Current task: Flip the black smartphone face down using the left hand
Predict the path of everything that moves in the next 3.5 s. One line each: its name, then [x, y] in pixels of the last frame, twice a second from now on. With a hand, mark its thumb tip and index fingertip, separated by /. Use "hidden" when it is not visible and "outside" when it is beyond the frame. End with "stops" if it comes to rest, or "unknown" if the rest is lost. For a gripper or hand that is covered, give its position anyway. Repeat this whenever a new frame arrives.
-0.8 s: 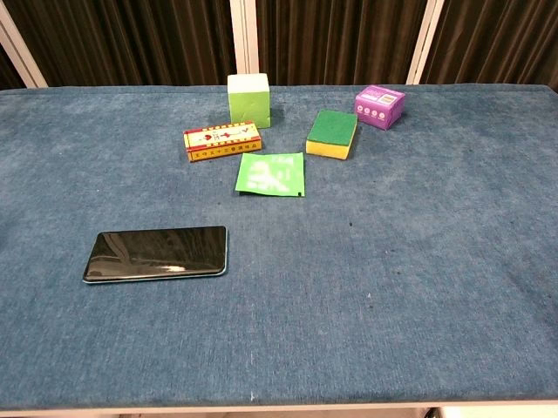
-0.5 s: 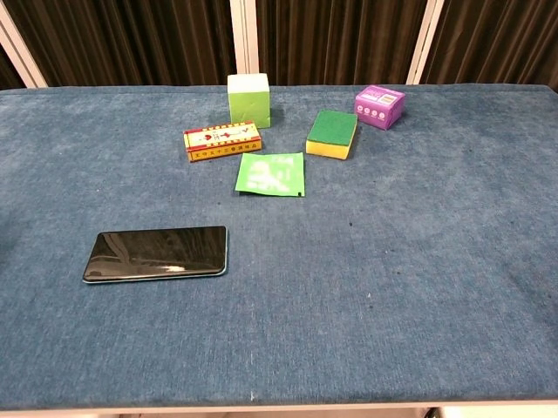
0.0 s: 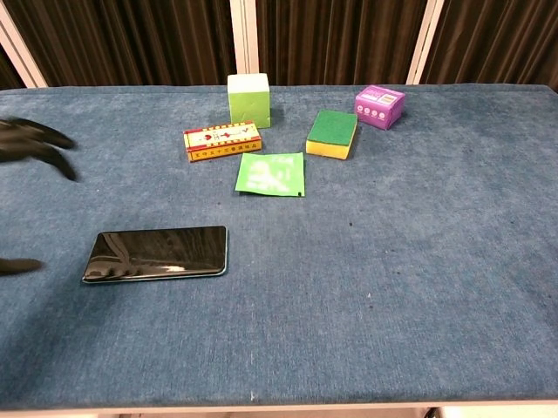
black smartphone with light blue back: [158, 254] [158, 254] [158, 254] [157, 250] [156, 241] [153, 218] [160, 223] [160, 223]
left robot hand: [42, 265]/[74, 179] [138, 284]/[160, 215] [152, 289]/[166, 226] [155, 284]/[167, 231] [144, 255]/[165, 233] [146, 223]/[167, 192] [135, 185]/[160, 162] outside

